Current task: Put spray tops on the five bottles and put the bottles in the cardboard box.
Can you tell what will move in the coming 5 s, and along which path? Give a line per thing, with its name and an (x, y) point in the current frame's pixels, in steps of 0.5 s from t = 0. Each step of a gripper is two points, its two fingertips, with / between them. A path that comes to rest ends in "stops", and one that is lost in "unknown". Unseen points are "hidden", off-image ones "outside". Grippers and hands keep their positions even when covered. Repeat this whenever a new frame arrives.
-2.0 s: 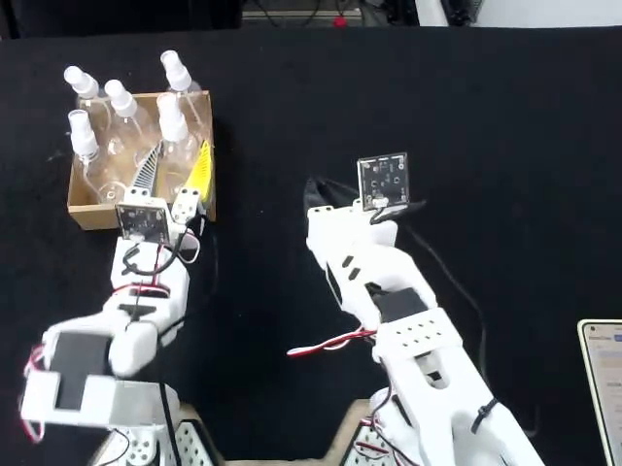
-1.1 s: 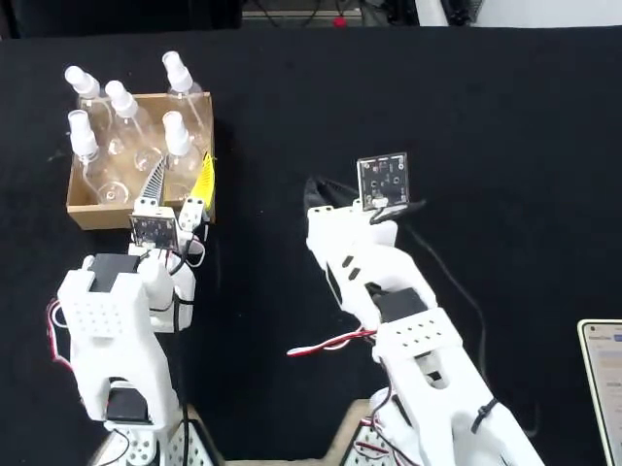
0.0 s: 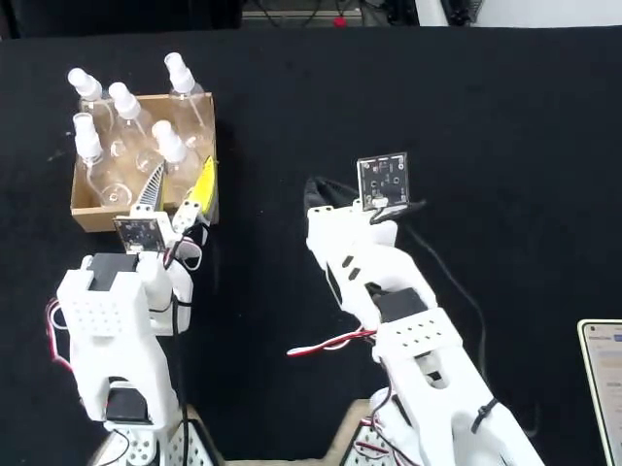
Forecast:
left gripper: (164, 160)/(211, 156) (162, 162)/(210, 157) (163, 164)/(211, 159) (164, 166)/(212, 160) (170, 163)/(217, 162) (170, 164)/(217, 162) (170, 165)/(224, 165) (170, 165)/(231, 167) (165, 167)/(225, 168) (158, 176)/(219, 176) (146, 177)/(211, 177)

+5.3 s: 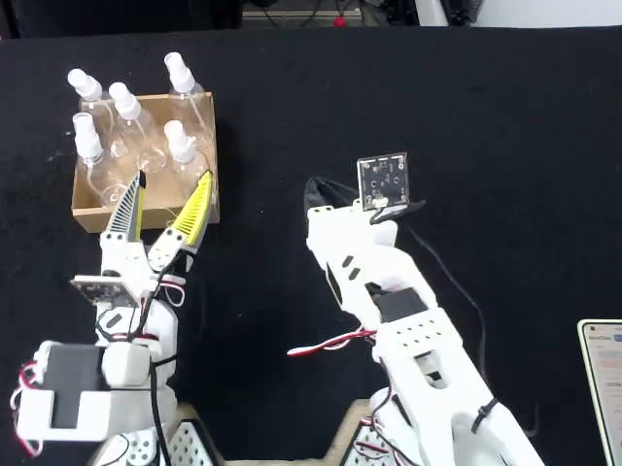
left gripper: (141, 171)/(209, 172) (125, 153)/(201, 155) (115, 140)/(196, 142) (129, 173)/(208, 176) (144, 207)/(219, 210) (155, 237)/(229, 240) (155, 250)/(229, 254) (156, 258)/(229, 262) (157, 265)/(229, 269) (159, 266)/(223, 272) (166, 269)/(189, 272)
right gripper: (311, 180)/(318, 178) (311, 180)/(318, 178) (309, 180)/(316, 178) (306, 181)/(313, 179) (303, 182)/(310, 180) (305, 184)/(312, 181) (327, 184)/(334, 181) (357, 196)/(365, 194) (390, 212)/(398, 209) (367, 252)/(374, 249) (369, 298)/(376, 295)

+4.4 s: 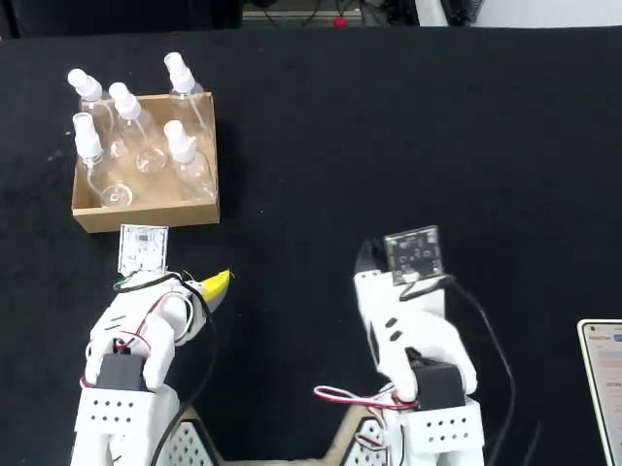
left gripper: (157, 266)/(229, 272) (164, 268)/(195, 272) (167, 269)/(206, 274) (167, 269)/(209, 275) (167, 269)/(209, 275) (167, 269)/(209, 275) (153, 249)/(198, 247) (154, 257)/(199, 256) (172, 294)/(215, 300) (175, 309)/(217, 317) (165, 309)/(200, 317)
right gripper: (366, 243)/(374, 240) (369, 288)/(376, 286) (370, 311)/(376, 308) (379, 299)/(386, 297) (380, 307)/(387, 305) (380, 307)/(387, 305) (394, 308)/(400, 307) stops

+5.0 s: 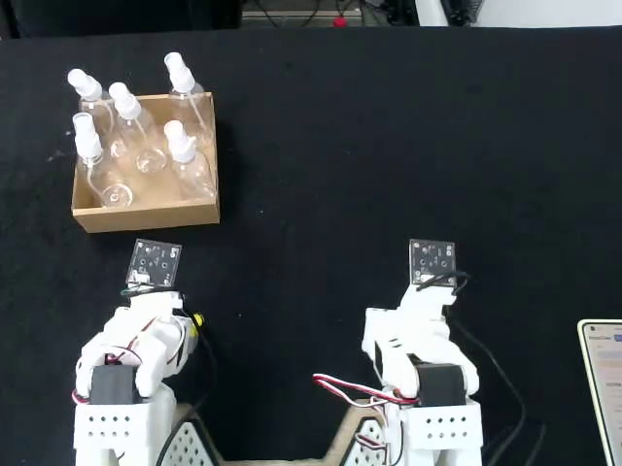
left gripper: (165, 309)/(200, 317) (165, 309)/(191, 315) (164, 309)/(182, 314) stops

